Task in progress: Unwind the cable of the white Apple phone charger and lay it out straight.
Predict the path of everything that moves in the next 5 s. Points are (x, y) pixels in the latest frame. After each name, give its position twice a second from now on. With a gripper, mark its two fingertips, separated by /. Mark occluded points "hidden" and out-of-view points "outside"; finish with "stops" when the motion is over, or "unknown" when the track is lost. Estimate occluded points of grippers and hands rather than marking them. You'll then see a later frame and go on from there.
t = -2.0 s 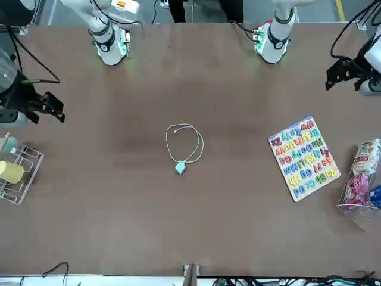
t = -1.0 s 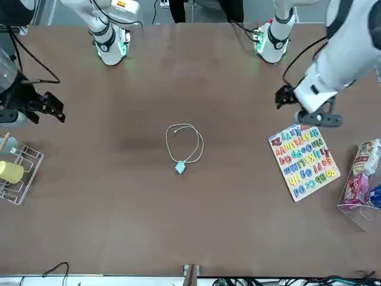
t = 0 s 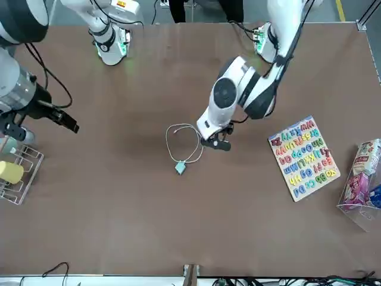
white phone charger with cable: (184, 147) (184, 147) (184, 147) (184, 147) (184, 147) (185, 147) (186, 147) (190, 147) (194, 146) (198, 143) (199, 137)
left gripper: (76, 133)/(79, 127) (84, 138)/(87, 133) (92, 143)/(96, 137) (94, 144)/(99, 139) (94, 147)/(98, 141) (98, 147)/(102, 141) (105, 148)/(110, 142) (113, 156)/(117, 149) (120, 160)/(125, 154) (129, 162)/(133, 155) (143, 170)/(148, 164)
right gripper: (201, 140)/(206, 145) (195, 149)/(201, 154) (193, 152)/(199, 157) (193, 154)/(198, 158) (194, 155)/(197, 157) (195, 155)/(198, 157) (197, 154)/(199, 156) (205, 147)/(208, 148) (212, 136)/(214, 137) (216, 123)/(218, 124) (214, 106)/(217, 107)

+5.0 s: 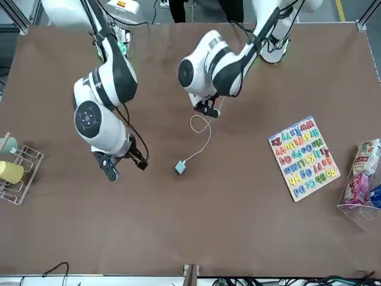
white phone charger with cable: (199, 137) (199, 125) (197, 110) (195, 97) (195, 95) (194, 94) (194, 94) (194, 94) (191, 97) (187, 103) (183, 108)
left gripper: (143, 170)/(148, 164) (161, 171)/(165, 165) (173, 173)/(179, 166) (181, 173)/(189, 167) (180, 170)/(189, 169) (180, 167)/(189, 171) (179, 167)/(188, 171) (179, 167)/(187, 172) (176, 173)/(184, 177) (171, 182)/(179, 185) (167, 190)/(175, 193)
right gripper: (214, 106)/(217, 107) (217, 67)/(220, 67) (211, 38)/(213, 38) (203, 16)/(206, 16) (203, 13)/(205, 13) (202, 10)/(204, 10) (202, 9)/(204, 9) (201, 10)/(204, 10) (202, 12)/(204, 12) (202, 14)/(205, 14) (203, 18)/(205, 18)

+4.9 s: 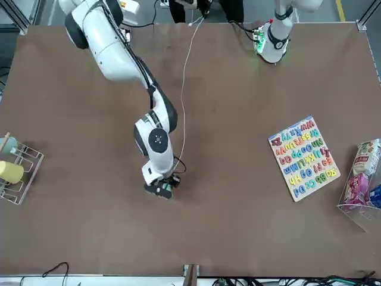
white phone charger with cable: (183, 107) (183, 111) (182, 115) (182, 117) (182, 117) (182, 119) (182, 129) (182, 136) stops
left gripper: (167, 189)/(175, 192) (168, 194)/(175, 196) (168, 199)/(176, 200) (167, 202)/(176, 202) (165, 202)/(178, 202) (163, 207)/(176, 207) (139, 214)/(150, 213) (99, 208)/(109, 207) (69, 168)/(74, 164) (59, 135)/(60, 130) (56, 124)/(58, 118)
right gripper: (203, 17)/(205, 17) (203, 22)/(205, 22) (203, 28)/(205, 28) (203, 32)/(205, 32) (203, 32)/(205, 32) (202, 31)/(206, 31) (196, 26)/(209, 28) (198, 40)/(220, 40) (218, 72)/(231, 75) (251, 98)/(257, 104) (284, 113)/(288, 119)

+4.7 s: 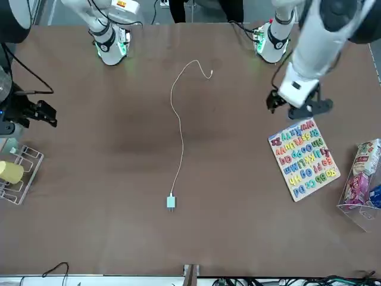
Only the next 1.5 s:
right gripper: (268, 108)/(273, 114) (295, 116)/(298, 122) (315, 117)/(317, 123) (322, 110)/(324, 116)

